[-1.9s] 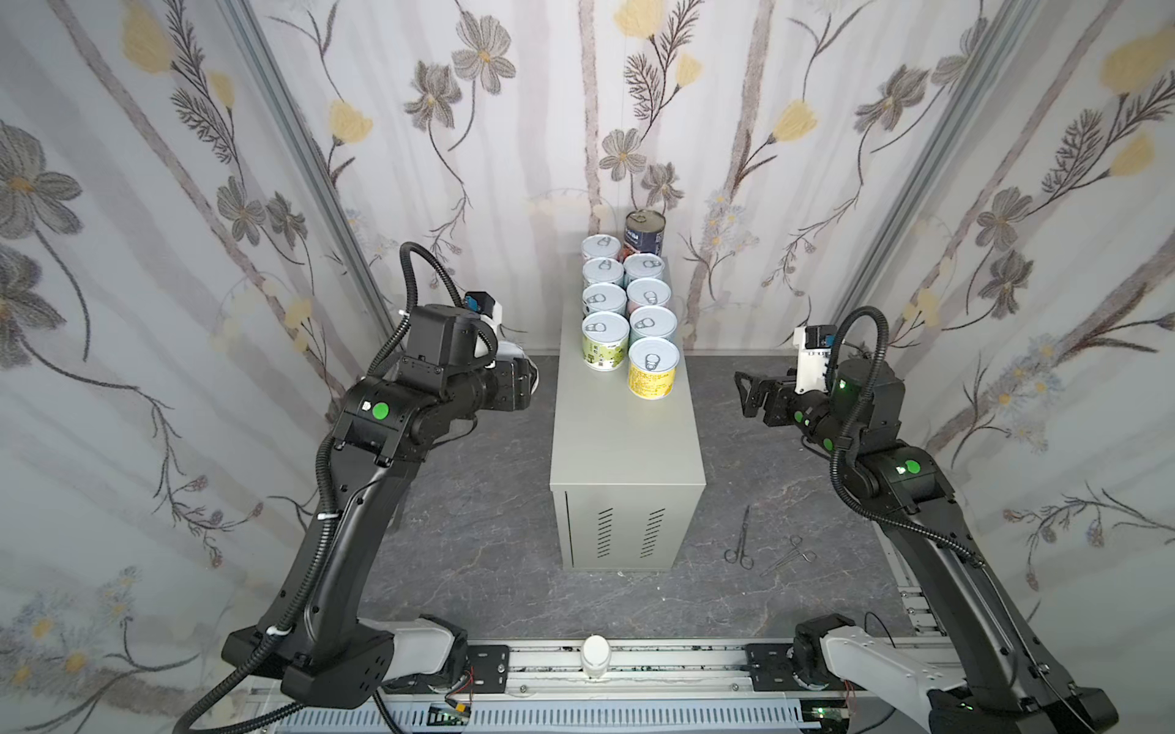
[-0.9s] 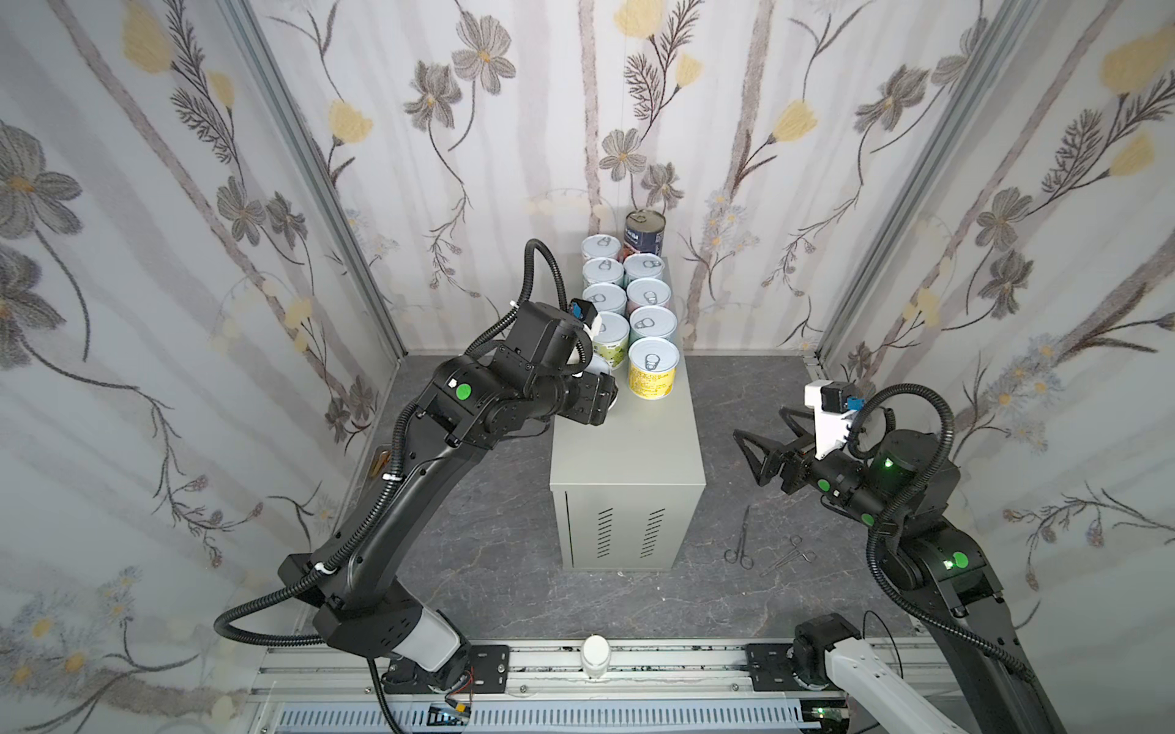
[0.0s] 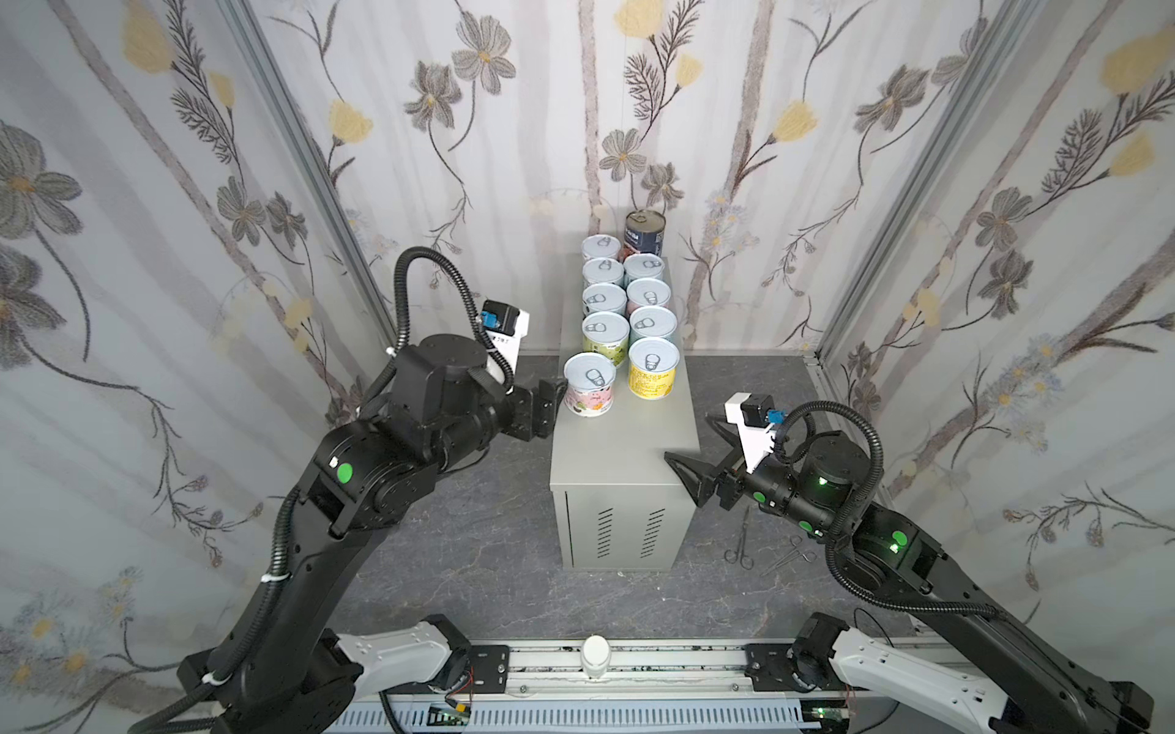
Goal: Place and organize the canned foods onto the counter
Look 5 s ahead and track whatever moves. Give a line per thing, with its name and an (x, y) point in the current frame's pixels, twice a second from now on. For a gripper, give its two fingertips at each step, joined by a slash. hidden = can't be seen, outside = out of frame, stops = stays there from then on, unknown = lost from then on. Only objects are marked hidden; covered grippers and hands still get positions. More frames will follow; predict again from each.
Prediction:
robot's left gripper: (517, 371)/(567, 387) (511, 387)/(533, 392) (531, 386)/(550, 392) (546, 392)/(563, 398) (555, 394)/(571, 399) (563, 391)/(578, 397) stops
robot's right gripper: (665, 456)/(703, 420) (616, 458)/(662, 420) (605, 440)/(657, 409) (603, 435)/(657, 405) (597, 426)/(652, 399) (605, 415)/(661, 393) (608, 410)/(664, 390) (609, 406)/(665, 388) stops

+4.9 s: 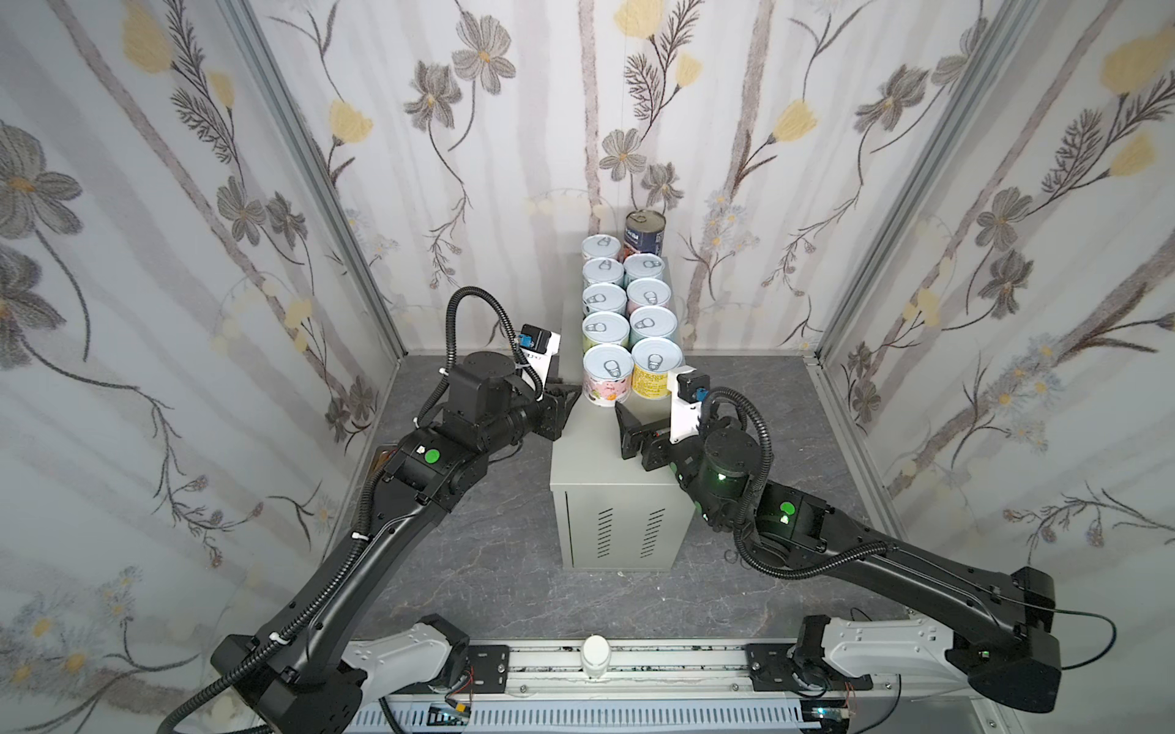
robot's left gripper: (562, 383)/(581, 390) (534, 373)/(561, 381) (471, 377)/(531, 384) (412, 392)/(472, 379) (384, 425)/(438, 402) (385, 467)/(433, 439) (410, 457)/(457, 437) (445, 453)/(491, 448) stops
robot's right gripper: (617, 405)/(673, 389) (630, 414)/(686, 397) (707, 415)/(768, 405) (766, 402)/(832, 409) (769, 414)/(826, 423) (753, 422)/(806, 428) (751, 420)/(802, 424) (749, 421)/(800, 426) (756, 419)/(807, 424) (766, 431)/(813, 437) (753, 452)/(798, 454)

